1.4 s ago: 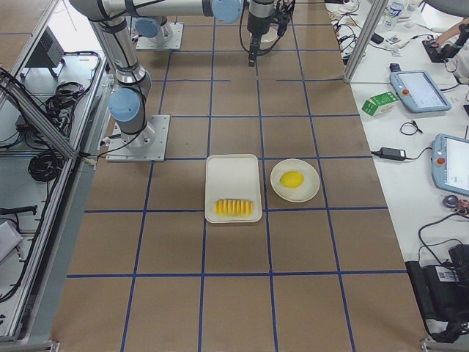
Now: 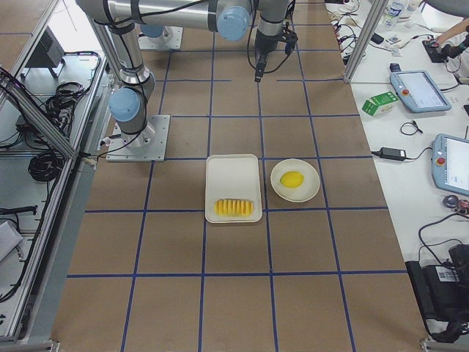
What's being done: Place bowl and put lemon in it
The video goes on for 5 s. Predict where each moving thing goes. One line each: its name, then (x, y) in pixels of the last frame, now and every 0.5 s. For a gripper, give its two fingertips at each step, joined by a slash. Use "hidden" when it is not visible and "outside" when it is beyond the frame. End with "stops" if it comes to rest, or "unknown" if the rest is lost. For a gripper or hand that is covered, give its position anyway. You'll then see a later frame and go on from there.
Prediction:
yellow lemon: (292, 179) (292, 179) (292, 179) (292, 179) (292, 179) (292, 179) (291, 179) (289, 164) (288, 145) (286, 119) (285, 93)
white bowl: hidden (263, 38) (263, 38) (263, 38) (263, 38) (263, 38) (265, 37) (264, 52) (262, 65) (261, 68) (260, 72)
left gripper: (262, 28)/(262, 23) (262, 32)/(262, 27) (262, 35)/(262, 30) (262, 37)/(262, 33) (262, 36)/(262, 33) (262, 34)/(262, 32) (264, 32)/(264, 30) (261, 47)/(261, 44) (258, 60)/(258, 57) (257, 64)/(257, 61) (256, 69)/(256, 66)
right gripper: (257, 82)/(259, 76) (277, 132)/(280, 125) (288, 163)/(291, 155) (294, 182)/(297, 173) (293, 186)/(296, 176) (292, 190)/(295, 178) (292, 187)/(295, 177) (290, 172)/(294, 161) (288, 153)/(292, 142) (286, 126)/(289, 116) (285, 100)/(287, 90)

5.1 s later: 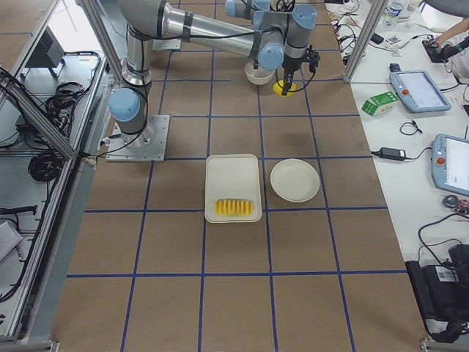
yellow lemon: (284, 88) (276, 72) (268, 62) (265, 64) (262, 66) (260, 68) (259, 70) stops
left gripper: (256, 70)/(256, 67) (257, 61)/(257, 57) (257, 48)/(257, 43) (259, 38)/(259, 33) (262, 30)/(262, 25) (262, 26)/(262, 22) stops
right gripper: (284, 95)/(287, 85) (276, 78)/(278, 69) (269, 68)/(270, 60) (266, 69)/(267, 61) (262, 71)/(264, 63) (260, 73)/(262, 65) (259, 75)/(261, 67) (258, 77)/(261, 68) (258, 77)/(260, 69) (256, 75)/(258, 67) (255, 72)/(257, 65)

